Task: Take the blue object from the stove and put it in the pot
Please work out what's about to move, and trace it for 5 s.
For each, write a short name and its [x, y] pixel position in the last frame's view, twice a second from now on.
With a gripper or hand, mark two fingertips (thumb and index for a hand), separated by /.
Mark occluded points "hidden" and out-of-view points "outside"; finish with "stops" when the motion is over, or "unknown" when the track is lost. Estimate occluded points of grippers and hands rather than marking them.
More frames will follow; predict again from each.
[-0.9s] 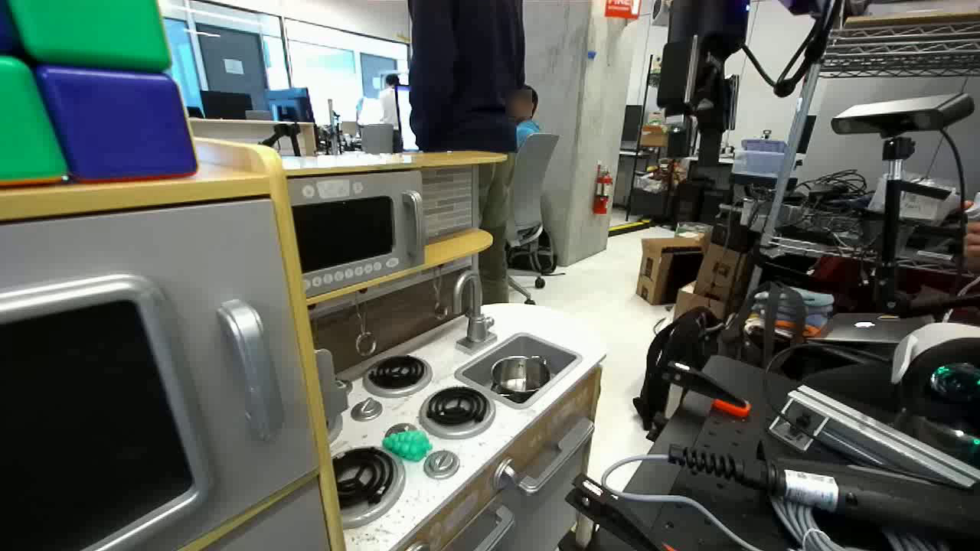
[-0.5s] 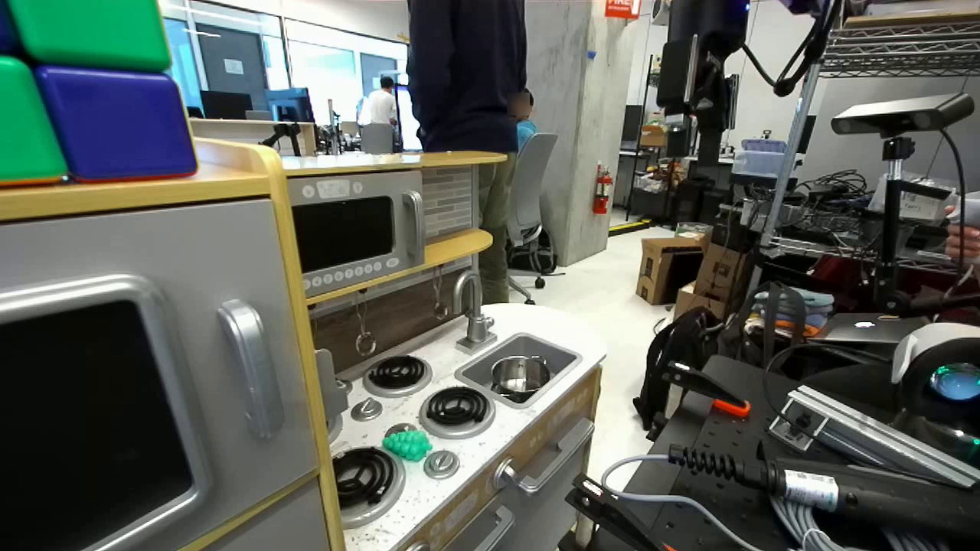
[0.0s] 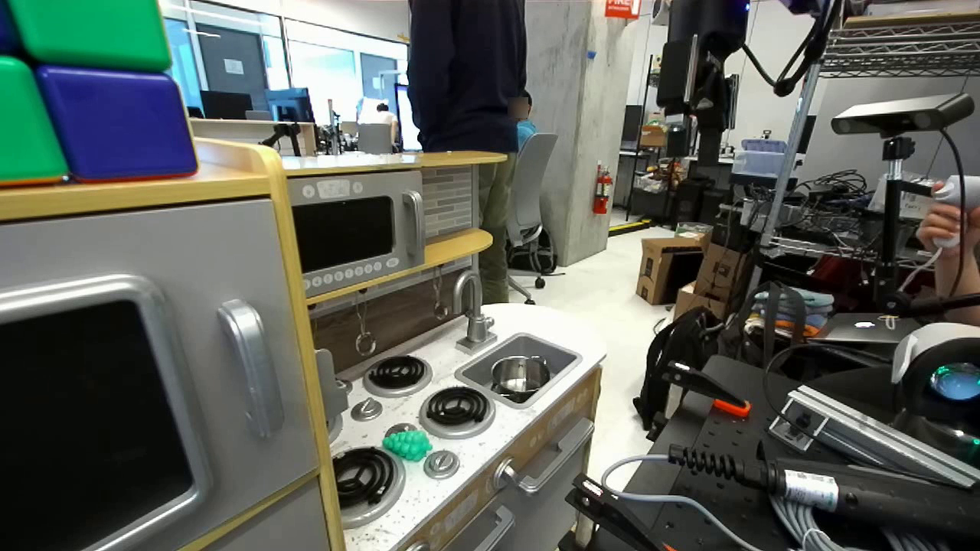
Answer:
human hand: [949, 193]/[933, 210] [858, 292]/[839, 304] [871, 249]/[854, 257] [899, 221]/[891, 230] [933, 208]/[937, 224] outside outside [895, 324]/[886, 338] [887, 334]/[878, 347] [885, 308]/[877, 321] [873, 287]/[859, 300]
gripper: [708, 166]/[680, 159] [681, 170]/[648, 159] [576, 195]/[537, 194] [567, 211]/[528, 214] [568, 216]/[531, 223] [536, 278]/[514, 302] [479, 354]/[455, 388] [447, 376]/[417, 409] [441, 377]/[410, 410] [436, 397]/[405, 432] [440, 401]/[408, 435]

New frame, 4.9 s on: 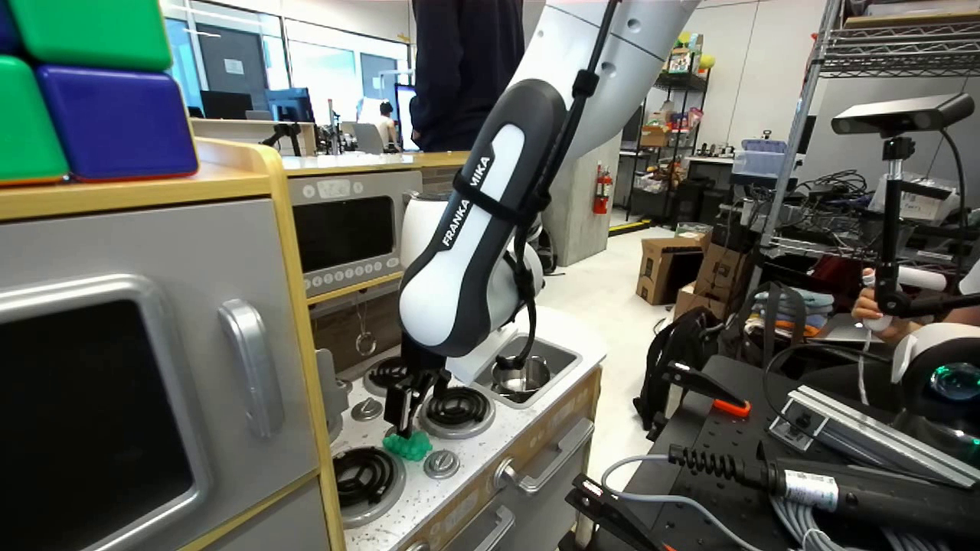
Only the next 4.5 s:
teal toy grapes: [407, 445] [407, 445] [408, 445] [410, 434] [433, 398] [511, 344] [532, 335] [532, 349] [525, 375] [518, 385]
human hand: [876, 282]/[864, 295] [866, 303]/[848, 314] [872, 309]/[858, 322] [893, 285]/[879, 299] [910, 239]/[893, 253] [853, 292]/[833, 307] [838, 325]/[821, 341] [837, 323]/[816, 339] [862, 300]/[842, 314] [947, 198]/[928, 212]
gripper: [438, 398]/[406, 433] [437, 407]/[405, 441] [422, 435]/[393, 472] [415, 445]/[404, 460] [422, 412]/[419, 415] [510, 360]/[508, 361] [542, 348]/[540, 350] [546, 364]/[540, 368] [538, 344]/[514, 361] [541, 341]/[513, 365]

